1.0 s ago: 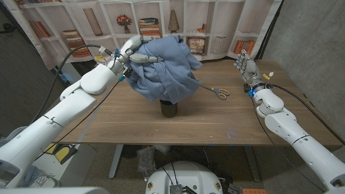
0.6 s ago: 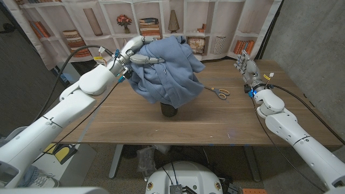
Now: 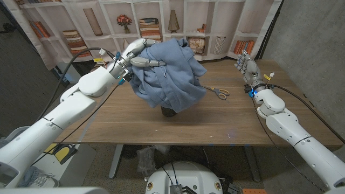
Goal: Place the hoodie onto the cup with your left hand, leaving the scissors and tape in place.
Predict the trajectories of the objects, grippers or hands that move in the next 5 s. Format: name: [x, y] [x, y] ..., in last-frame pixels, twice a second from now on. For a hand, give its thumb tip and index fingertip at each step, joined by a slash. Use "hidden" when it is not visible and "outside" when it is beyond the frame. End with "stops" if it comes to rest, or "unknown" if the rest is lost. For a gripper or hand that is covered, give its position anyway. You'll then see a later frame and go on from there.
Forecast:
blue hoodie: [168, 75] [168, 79] [168, 82] [168, 85] [168, 87] [168, 90] [168, 89] [168, 88] [168, 88] [169, 93] [169, 94]
left robot hand: [165, 64]/[163, 44] [165, 67]/[164, 48] [165, 70]/[164, 52] [166, 74]/[164, 56] [166, 76]/[164, 60] [166, 78]/[164, 63] [166, 76]/[161, 63] [166, 73]/[159, 63] [166, 72]/[158, 61] [165, 72]/[166, 59] [164, 70]/[165, 55]
right robot hand: [244, 51]/[239, 56] [244, 51]/[239, 56] [245, 51]/[240, 56] [249, 52]/[243, 56] [253, 52]/[247, 57] [256, 53]/[250, 58] [257, 53]/[251, 58] stops

